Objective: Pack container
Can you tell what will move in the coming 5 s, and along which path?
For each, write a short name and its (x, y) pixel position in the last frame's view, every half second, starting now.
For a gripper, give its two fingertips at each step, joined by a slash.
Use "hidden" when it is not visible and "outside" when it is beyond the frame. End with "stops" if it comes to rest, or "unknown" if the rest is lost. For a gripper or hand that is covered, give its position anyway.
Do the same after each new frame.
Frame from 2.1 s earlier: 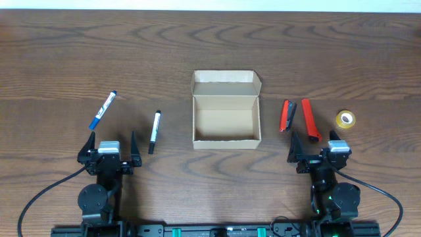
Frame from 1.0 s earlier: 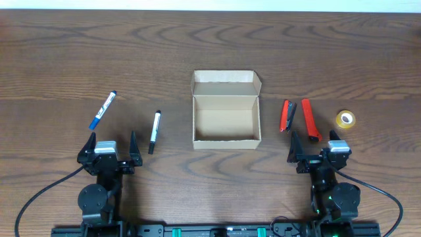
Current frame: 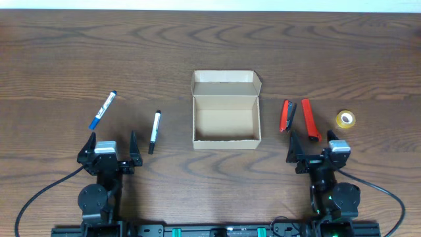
robot's right gripper: (294, 133)/(327, 132) (305, 119)/(342, 121) (317, 98)/(357, 95) (373, 111)/(397, 120) (357, 109)/(379, 119) (354, 107)/(376, 117) (342, 121)/(364, 130) (347, 121)/(369, 132) (351, 118)/(372, 131) (348, 121)/(368, 133) (353, 129)/(355, 130)

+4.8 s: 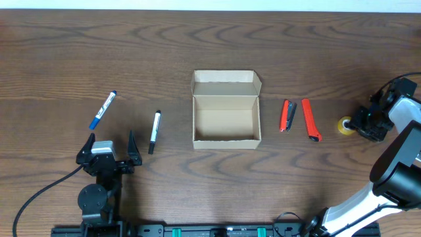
yellow tape roll: (347, 125) (342, 109) (310, 86) (249, 83) (237, 120) (237, 127) stops
robot's right gripper: (350, 127)/(360, 133) (351, 127)/(351, 127) (339, 59)/(340, 59) (246, 76)/(246, 76) (241, 112)/(241, 112) (238, 123)/(238, 123) (235, 127)/(238, 117) (233, 101)/(238, 91) (323, 56)/(345, 56) (310, 104)/(329, 105) (306, 124)/(325, 125)

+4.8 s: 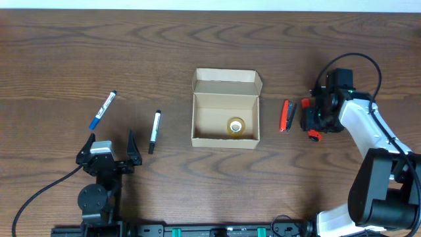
red utility knife: (310, 120) (310, 120) (311, 120) (311, 121) (311, 118) (307, 77) (238, 85) (224, 104) (225, 113) stops
robot's right gripper: (304, 125)/(322, 126) (305, 129)/(324, 130) (305, 118)/(323, 118) (308, 122)/(317, 122) (311, 122)/(314, 122) (306, 78)/(308, 78) (230, 87)/(231, 84) (223, 107)/(223, 105) (227, 117)/(227, 115) (227, 121)/(229, 112) (273, 19)/(287, 14)

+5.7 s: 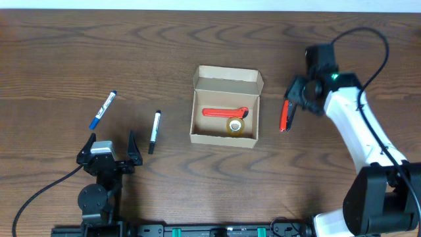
red and black stapler: (287, 115) (287, 115) (287, 115) (287, 115) (287, 115) (288, 115) (288, 115) (289, 102) (234, 76) (228, 101) (225, 109)
robot's right gripper: (293, 91)/(312, 101) (286, 119)/(304, 131) (278, 111)/(296, 124) (276, 119)/(293, 131) (282, 114)/(300, 122) (280, 118)/(299, 125) (289, 119)/(290, 119) (289, 101)/(291, 102) (233, 84)/(234, 82) (232, 103)/(232, 101) (227, 114)/(227, 113)

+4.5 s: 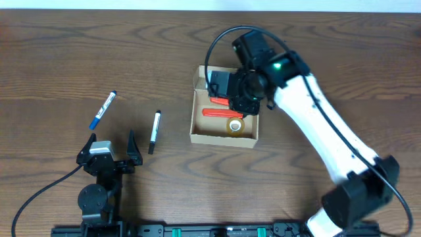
red and black stapler: (228, 101) (225, 109) (217, 116) (214, 118) stops
robot's left gripper: (96, 135)/(130, 132) (96, 135)/(130, 132) (96, 135)/(130, 132) (96, 143)/(130, 139) (77, 131)/(115, 120) (105, 112)/(138, 108) (127, 100)/(146, 102) (131, 113)/(159, 119) (138, 125)/(164, 131) (142, 129)/(166, 134) (149, 137)/(158, 139)
robot's right gripper: (232, 103)/(232, 101) (227, 114)/(227, 113) (222, 118)/(224, 109) (215, 107)/(223, 84) (262, 62)/(292, 32) (319, 58)/(356, 42) (374, 56)/(416, 61) (362, 72)/(399, 78) (359, 71)/(395, 78) stops

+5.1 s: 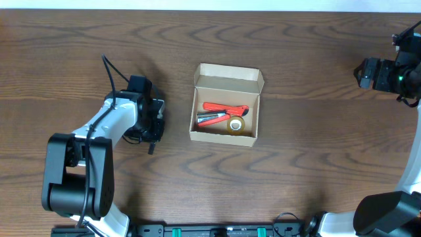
black-capped white marker: (155, 132) (166, 122) (201, 103) hidden (215, 115) (220, 125) (220, 134) stops
robot's left gripper: (152, 139)/(155, 139) (163, 129)/(164, 129) (198, 106)/(199, 107) (213, 98)/(213, 99) (217, 112)/(217, 113) (216, 114)/(215, 125) (211, 98)/(217, 126) (159, 59)/(184, 85) (70, 63)/(106, 73) (91, 85)/(117, 90) (96, 100)/(120, 105)

